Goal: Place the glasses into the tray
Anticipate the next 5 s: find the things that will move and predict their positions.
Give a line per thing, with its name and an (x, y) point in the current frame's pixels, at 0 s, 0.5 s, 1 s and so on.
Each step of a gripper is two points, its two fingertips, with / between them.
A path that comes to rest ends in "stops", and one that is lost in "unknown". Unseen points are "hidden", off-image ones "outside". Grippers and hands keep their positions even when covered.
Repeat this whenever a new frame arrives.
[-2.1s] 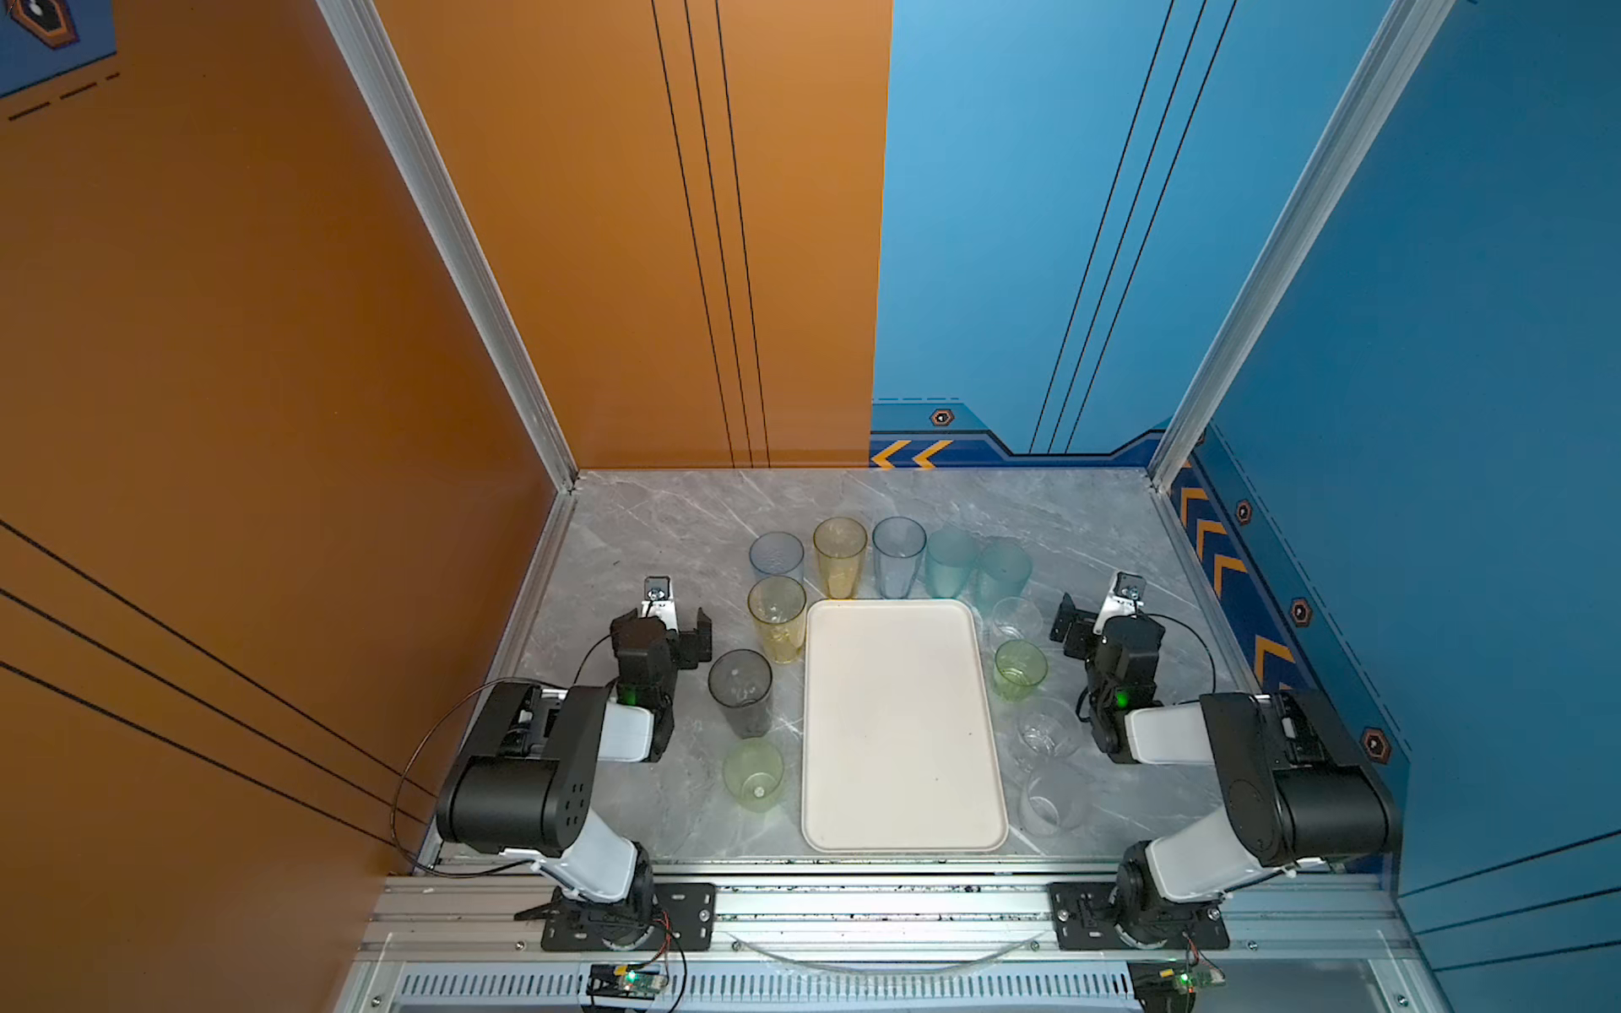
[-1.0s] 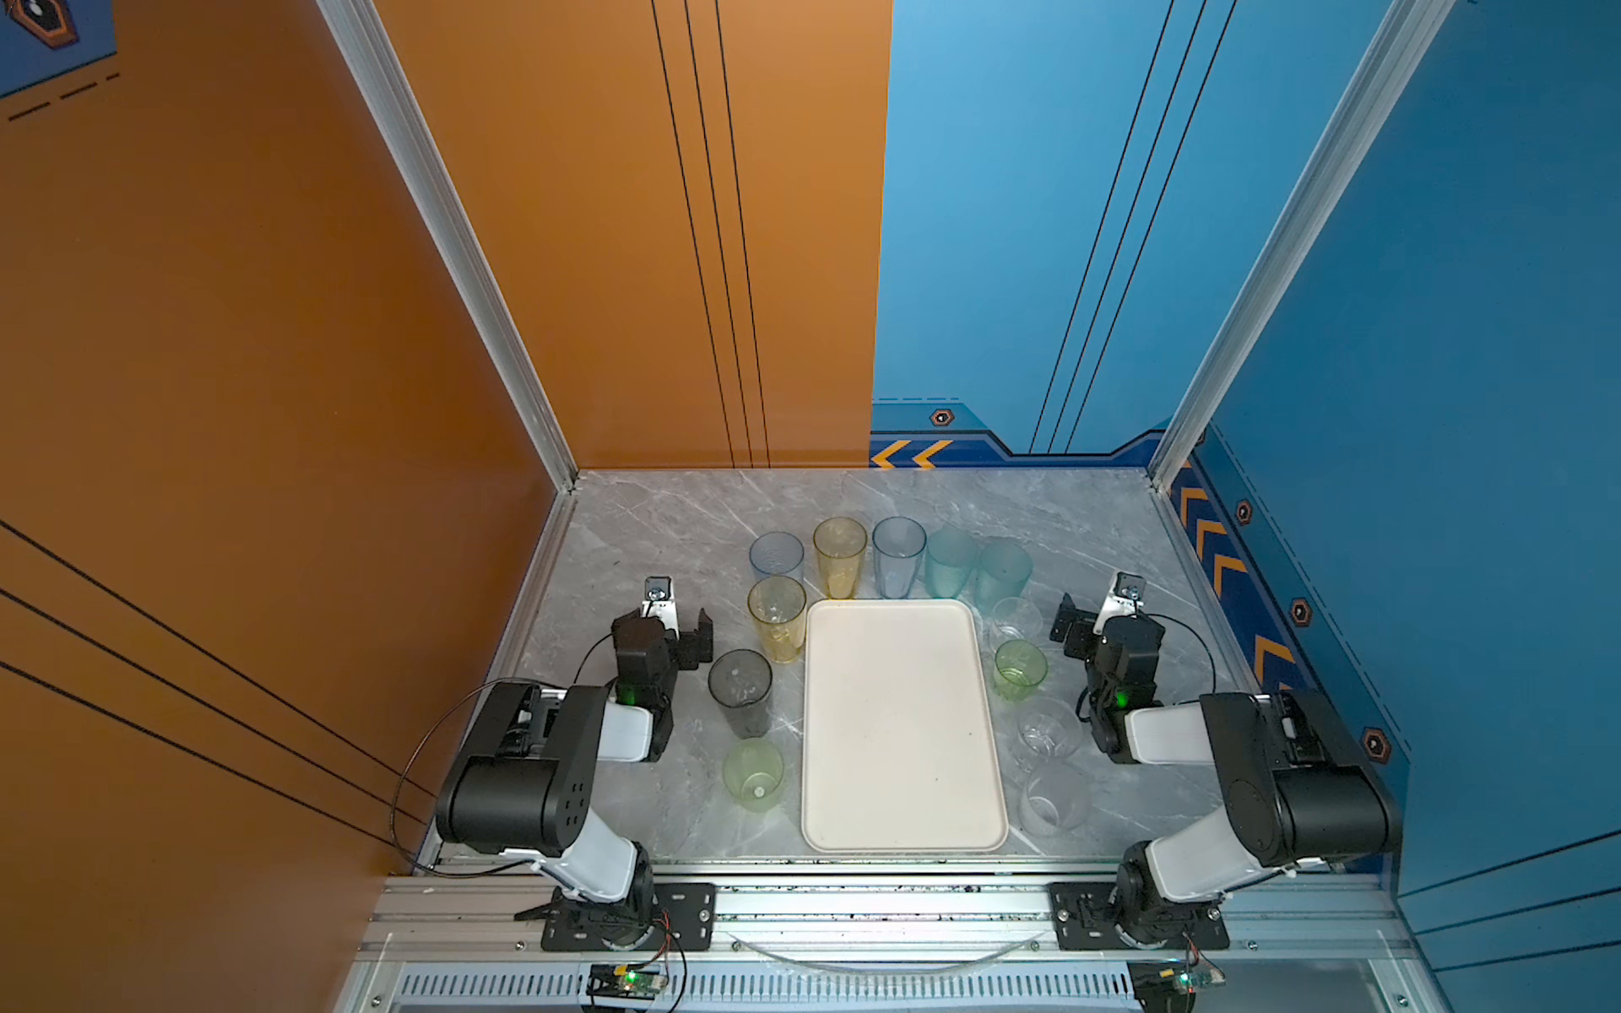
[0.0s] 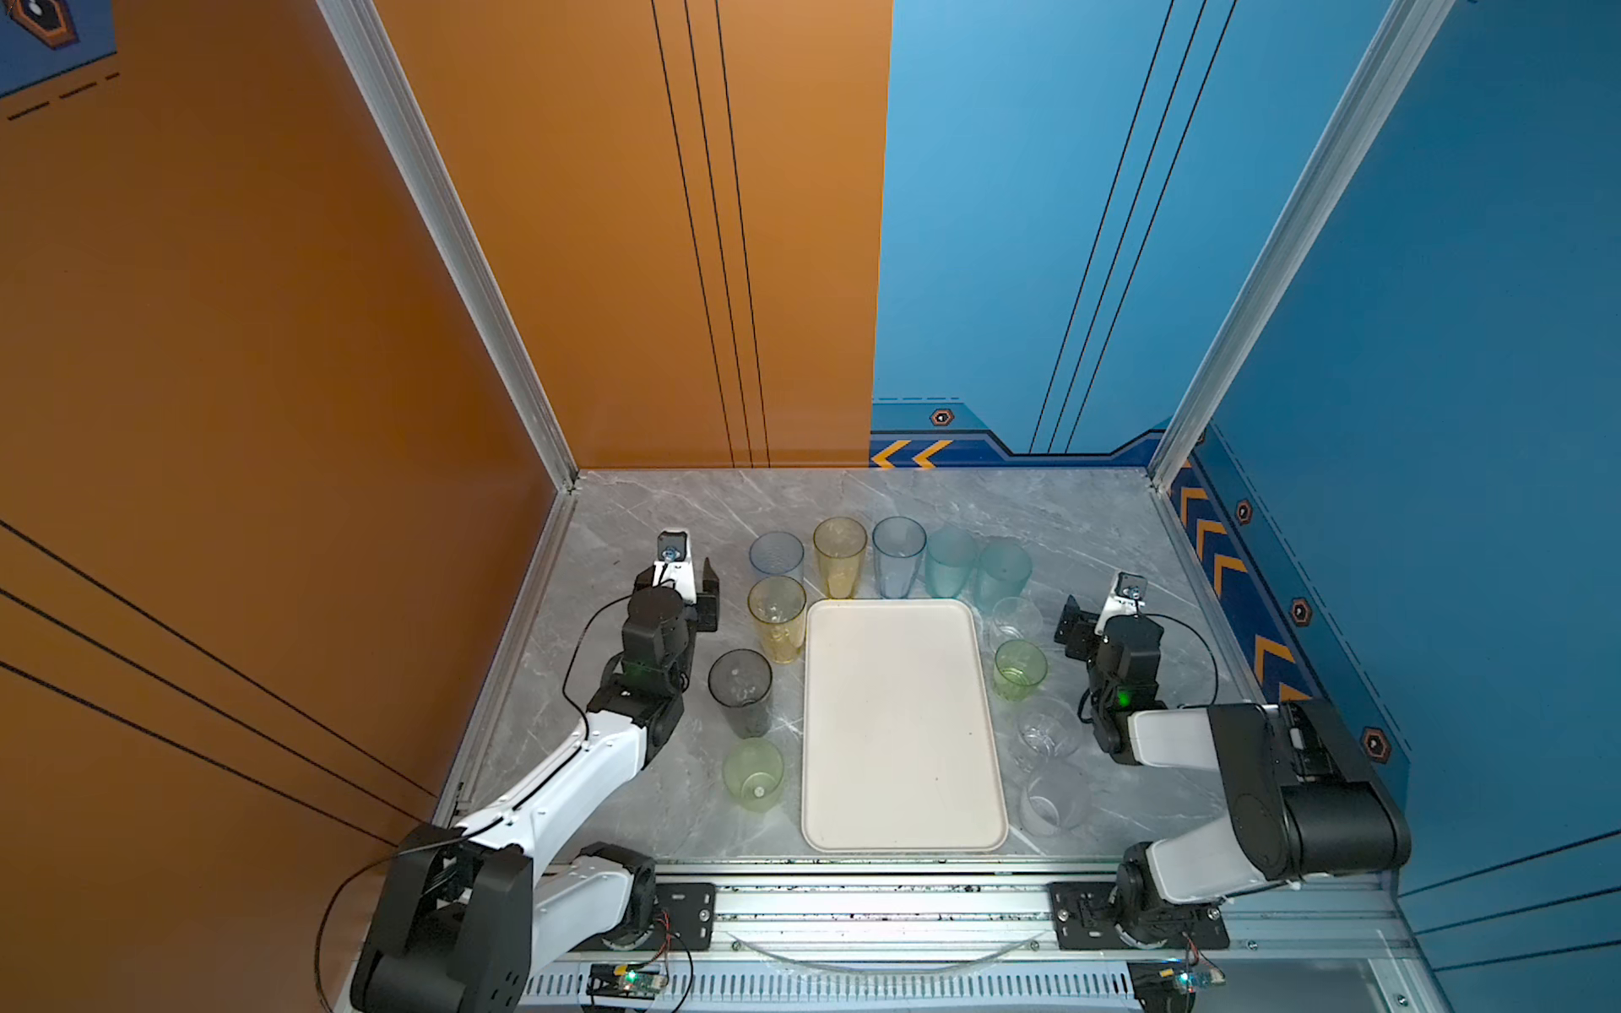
small clear glass: (1008, 623) (1008, 623) (1008, 623) (1008, 623) (1008, 623) (1008, 623) (1008, 623) (1013, 612) (959, 597) (871, 613) (837, 623)
robot's left gripper: (668, 562)/(707, 563) (681, 527)/(717, 528) (727, 541)/(750, 544) (738, 542)/(760, 546) (735, 545)/(757, 548) (732, 544)/(753, 548) (730, 544)/(752, 547) (731, 546)/(752, 549) (733, 554)/(754, 557) (724, 560)/(746, 563) (709, 564)/(731, 566)
robot's right gripper: (1074, 600)/(1133, 614) (1123, 521)/(1178, 535) (1070, 613)/(1094, 619) (1044, 632)/(1059, 636) (1039, 625)/(1050, 629) (1035, 619)/(1043, 621) (1037, 620)/(1039, 621) (1042, 607)/(1043, 608) (1011, 584)/(1012, 584) (883, 613)/(884, 613) (856, 602)/(857, 601)

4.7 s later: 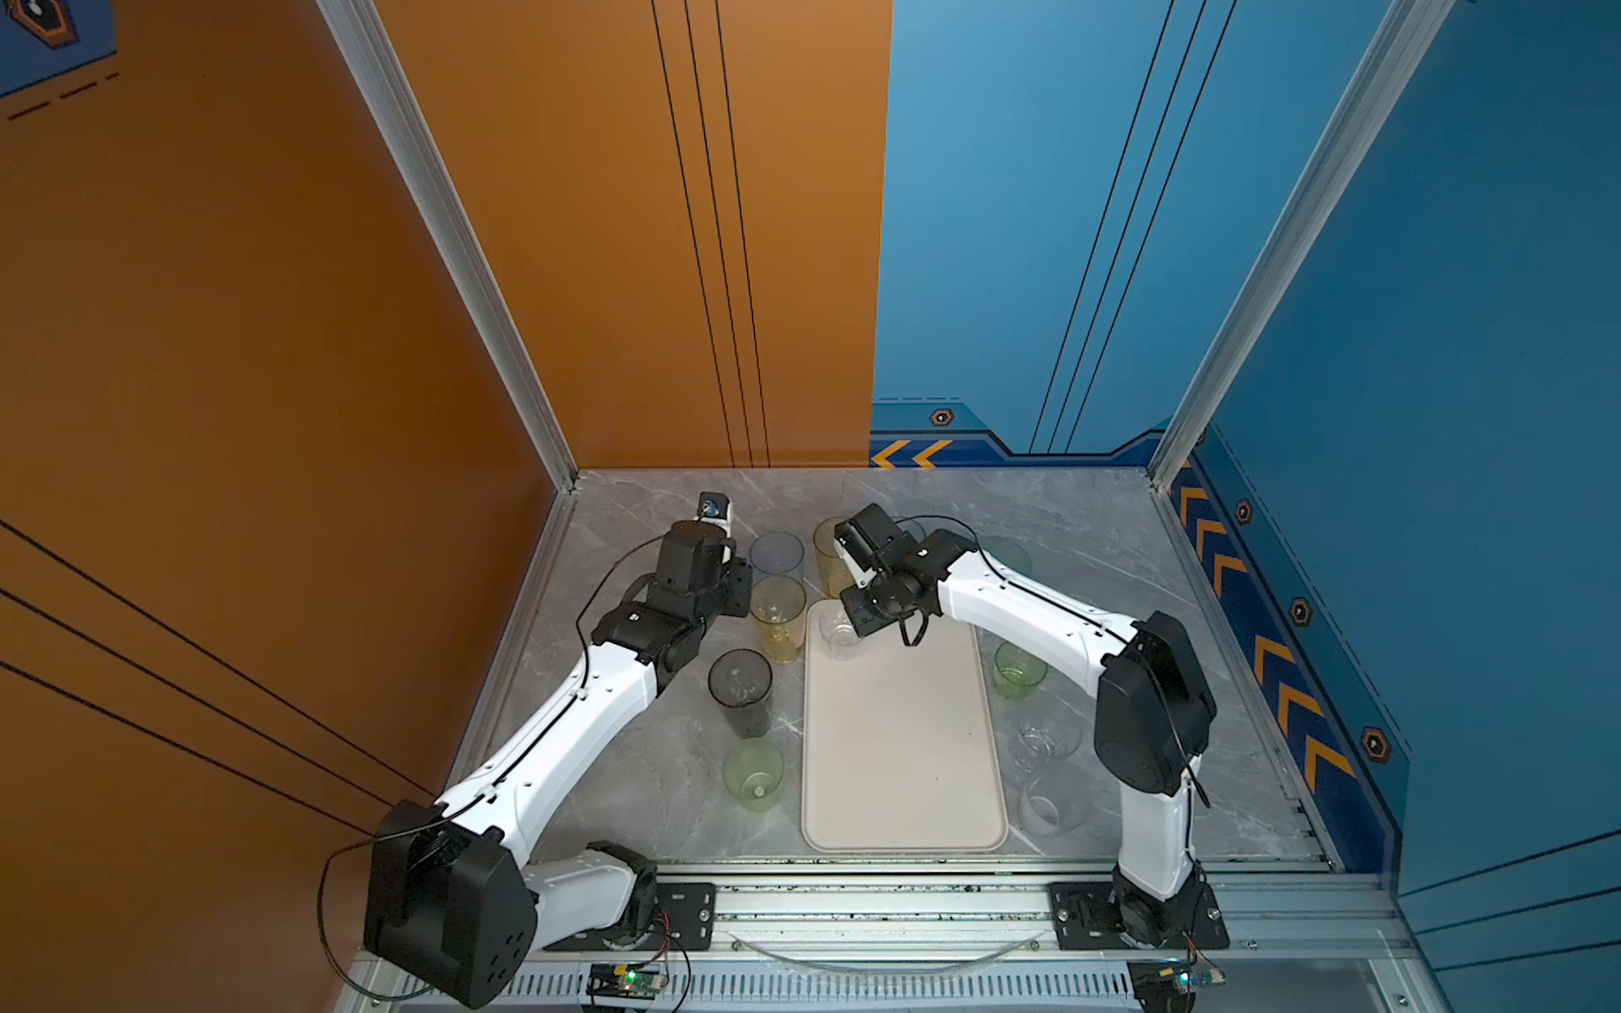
robot's left gripper: (718, 562)/(740, 565) (704, 562)/(727, 564) (704, 563)/(727, 565) (705, 563)/(729, 565) (705, 566)/(729, 568) (705, 566)/(729, 568) (705, 566)/(729, 568) (707, 567)/(731, 570) (724, 575)/(747, 578) (815, 599)/(834, 607) (827, 588)/(847, 596)
robot's right gripper: (864, 611)/(866, 610) (858, 602)/(859, 602) (857, 599)/(858, 599) (859, 596)/(862, 595) (857, 598)/(863, 595) (852, 600)/(858, 598) (845, 602)/(851, 599) (838, 596)/(849, 593) (872, 586)/(885, 582) (1026, 630)/(1040, 630) (1053, 662)/(1066, 664)

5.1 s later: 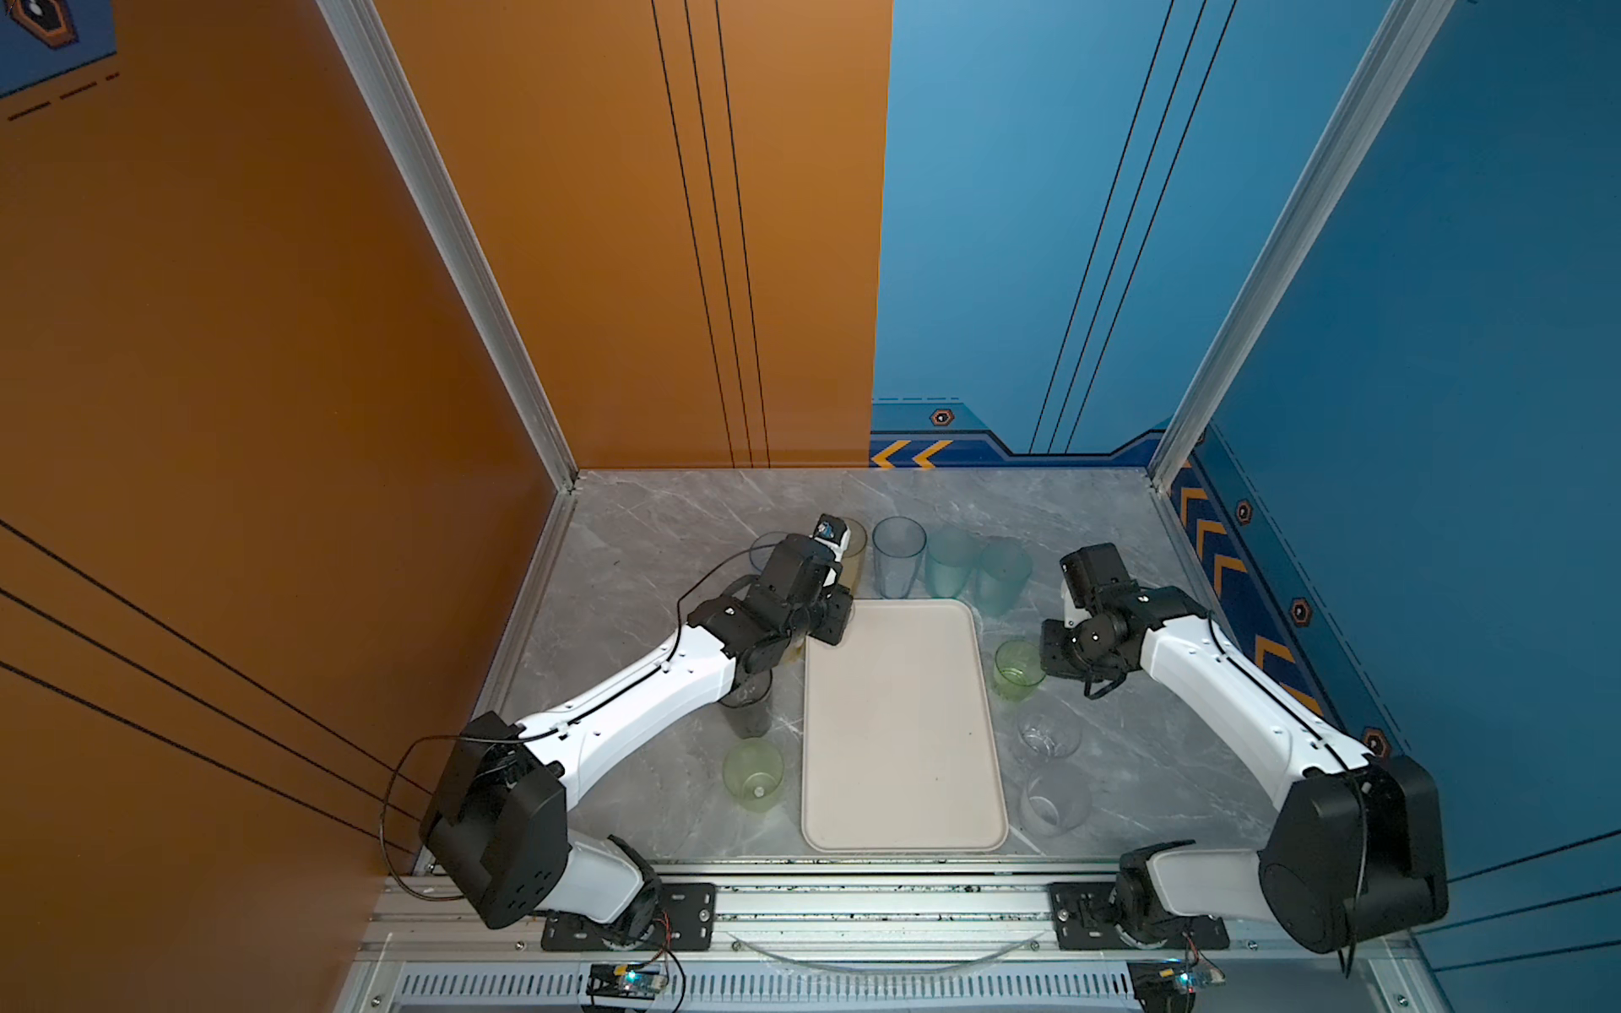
small green glass: (1018, 669) (1017, 668) (1016, 667) (1018, 661) (973, 610) (909, 613) (890, 613) stops
robot's left gripper: (827, 589)/(847, 596) (820, 586)/(840, 594) (817, 587)/(836, 594) (814, 585)/(834, 592) (809, 580)/(830, 587) (798, 580)/(819, 587) (787, 588)/(808, 595) stops
robot's right gripper: (1050, 663)/(1063, 665) (1044, 666)/(1055, 668) (1041, 665)/(1046, 666) (1045, 661)/(1047, 661) (999, 608)/(1001, 608) (933, 605)/(934, 604) (913, 603)/(914, 603) (906, 604)/(907, 604) stops

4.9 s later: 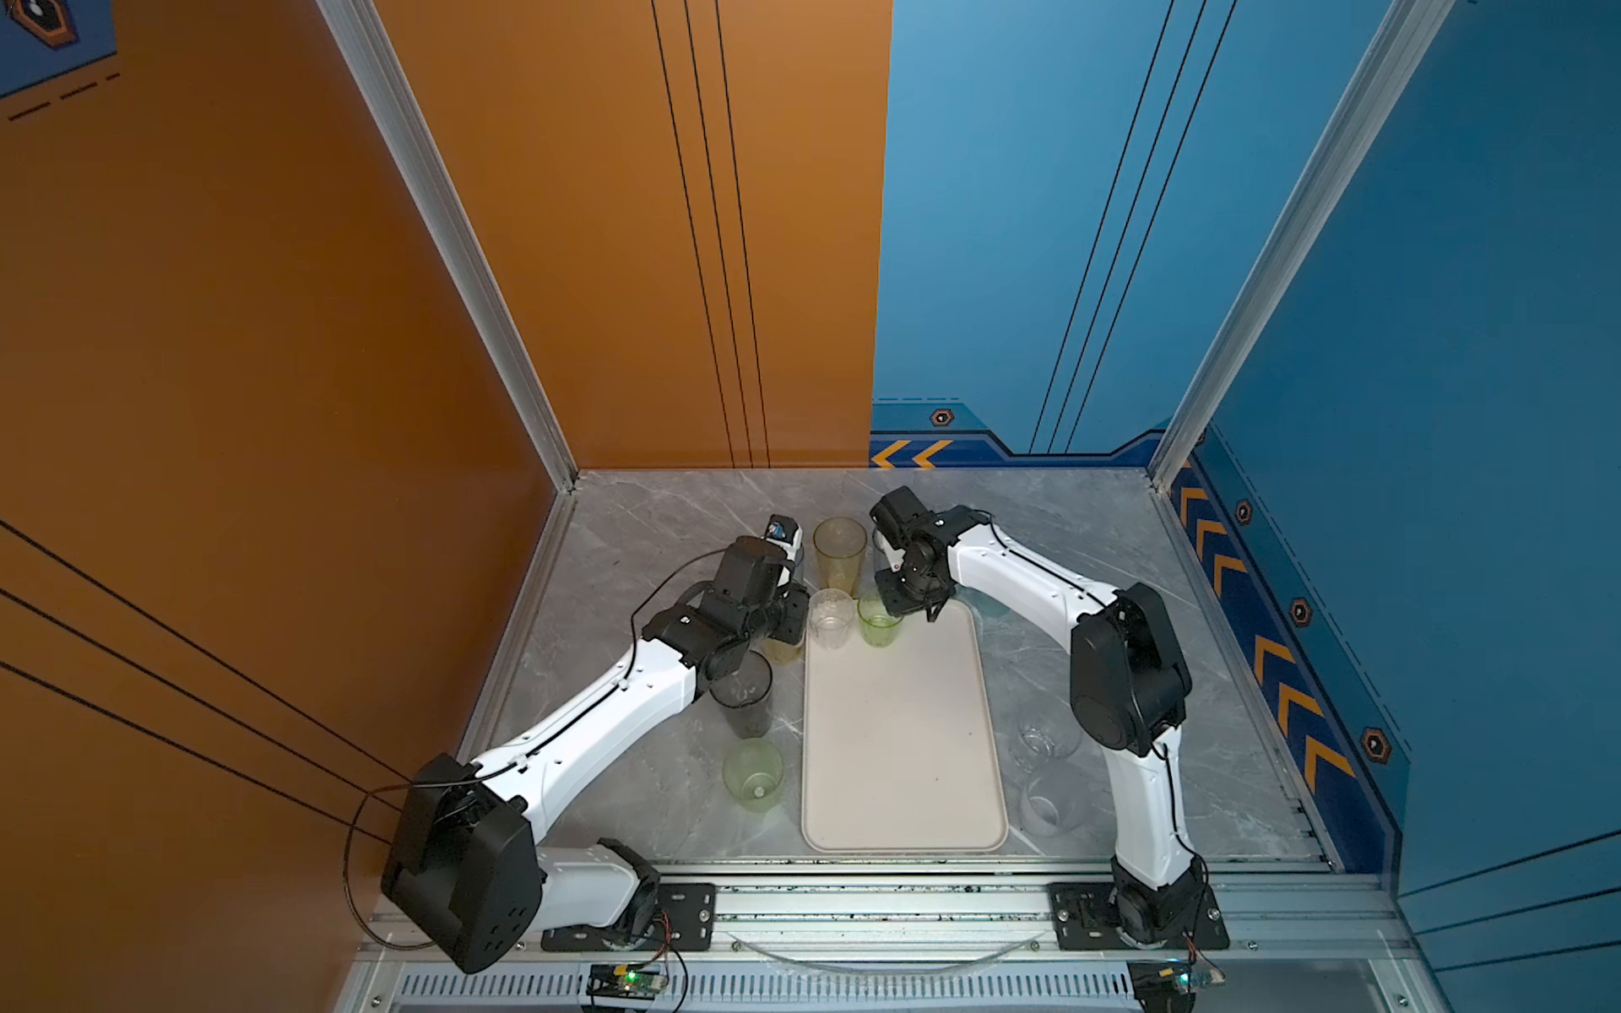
clear faceted glass: (1044, 734) (1044, 734) (1044, 734) (1044, 734) (1044, 734) (1044, 734) (1044, 734) (1042, 734) (1032, 712) (1018, 679) (1003, 646)
robot's left gripper: (781, 589)/(803, 595) (789, 597)/(811, 604) (777, 614)/(796, 620) (802, 622)/(821, 630) (824, 623)/(841, 631) stops
robot's right gripper: (897, 605)/(907, 602) (912, 578)/(929, 574) (984, 623)/(1003, 620) (1065, 687)/(1085, 689) (1071, 708)/(1091, 711) (1074, 714)/(1091, 716) (1072, 719)/(1086, 722) (1066, 725)/(1077, 726) (1068, 722)/(1069, 722) (1068, 706)/(1069, 706) (1037, 647)/(1039, 647)

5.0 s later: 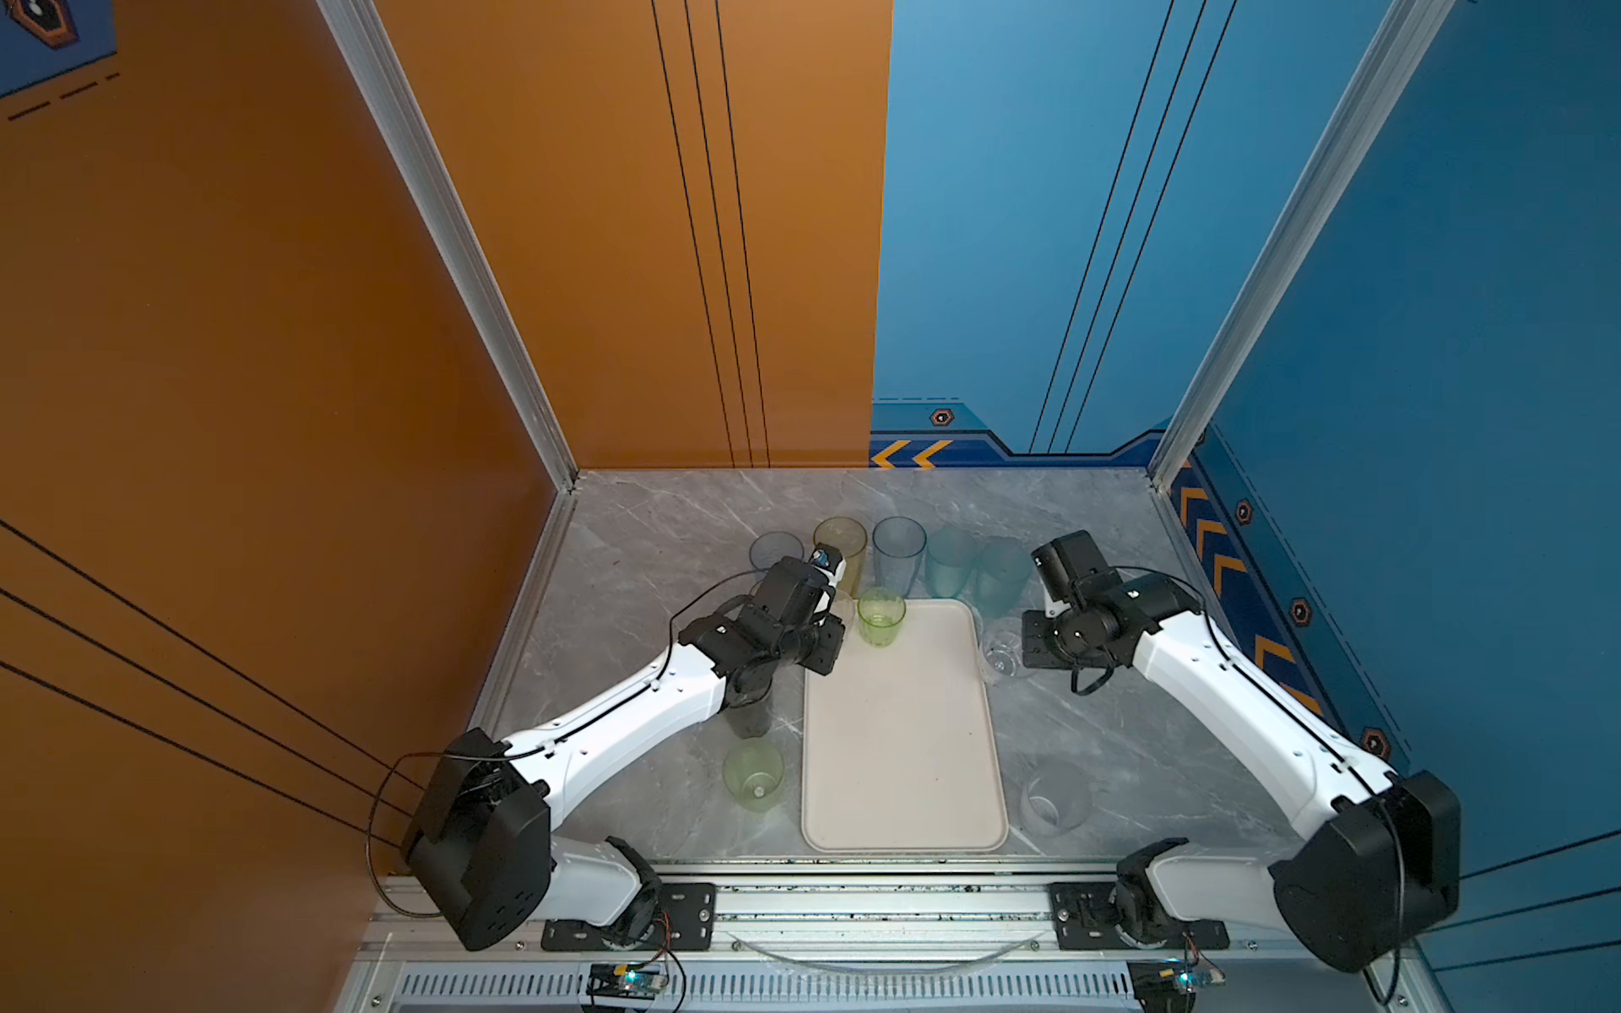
clear faceted glass: (1006, 648) (964, 618) (942, 615) stops
robot's left gripper: (821, 622)/(838, 629) (817, 620)/(835, 627) (810, 618)/(831, 627) (810, 618)/(831, 627) (811, 618)/(831, 627) (828, 630)/(846, 639) (935, 684)/(947, 699) (1010, 754)/(1021, 774) (1037, 757)/(1048, 776) stops
robot's right gripper: (1041, 650)/(1043, 650) (991, 610)/(992, 610) (973, 605)/(975, 605) (965, 604)/(967, 603) (956, 600)/(969, 599) (965, 588)/(984, 586) (1065, 622)/(1089, 628) (1095, 629)/(1120, 641) stops

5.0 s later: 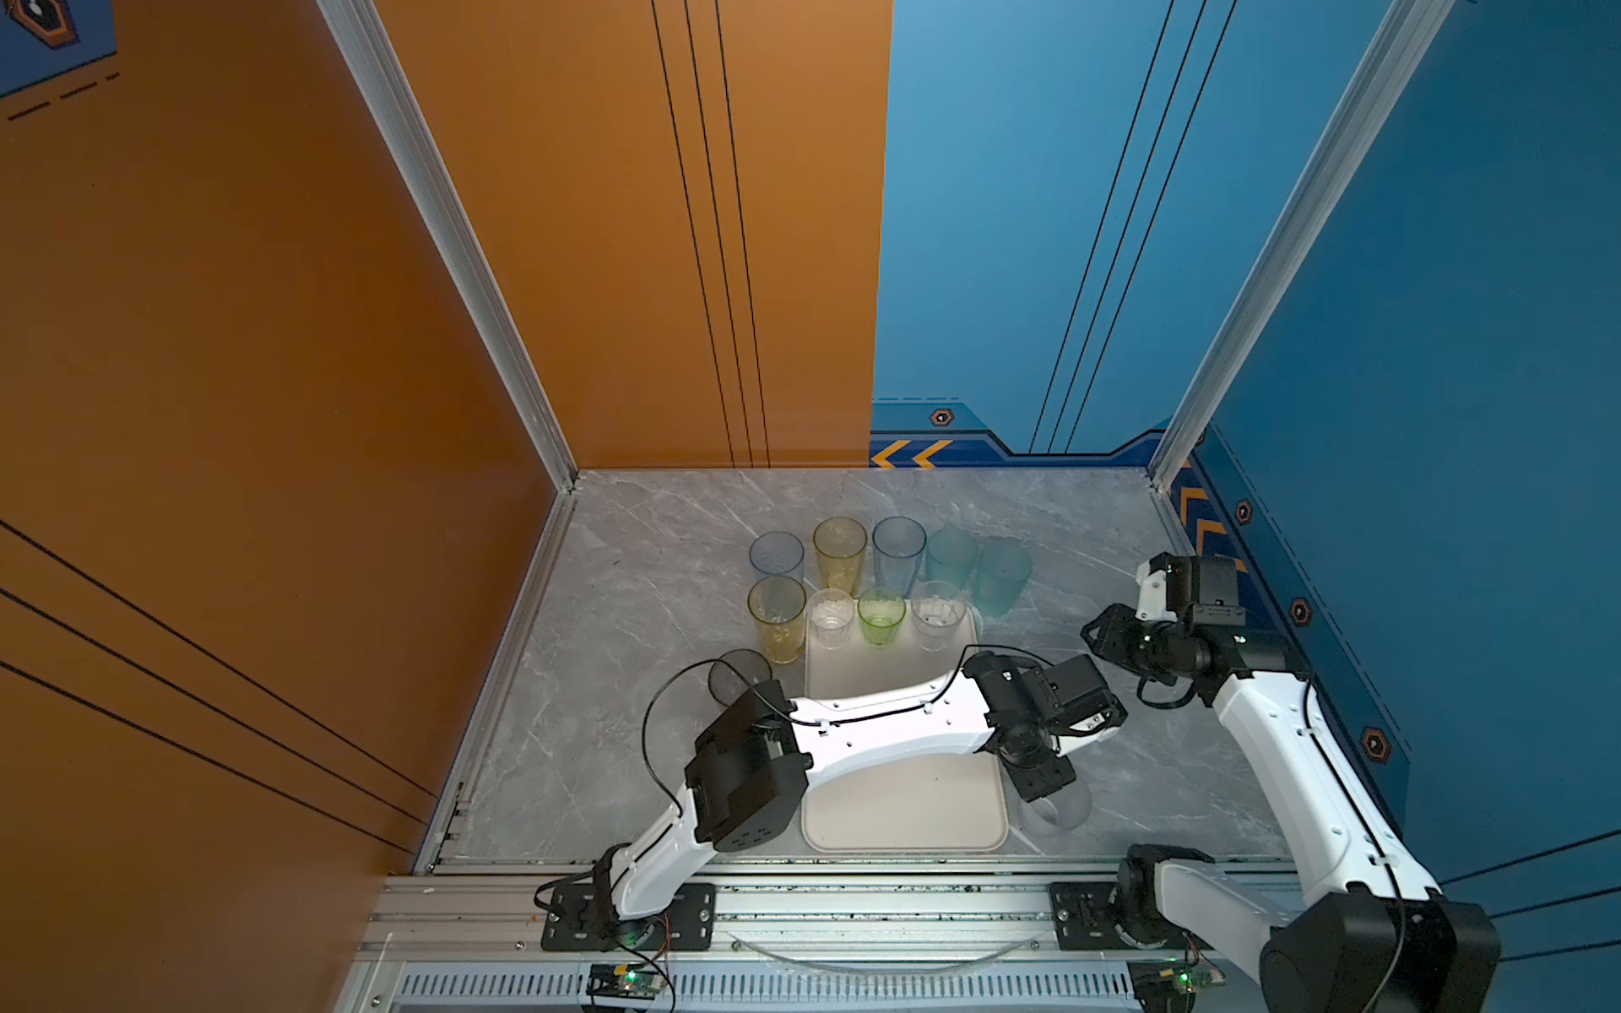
wide clear glass: (1056, 800) (1051, 796) (1046, 792) (1041, 788) (1041, 788) (1041, 788) (1041, 788) (1039, 786) (1011, 743) (962, 675) (951, 667)
robot's left gripper: (1041, 768)/(1048, 782) (1039, 774)/(1042, 781) (1027, 749)/(1029, 755) (998, 703)/(1004, 712) (1019, 738)/(1028, 756) (1027, 756)/(1036, 775) (1037, 758)/(1044, 773) (1038, 768)/(1039, 768) (1005, 719)/(1005, 719) (950, 646)/(950, 647) (938, 638)/(938, 638)

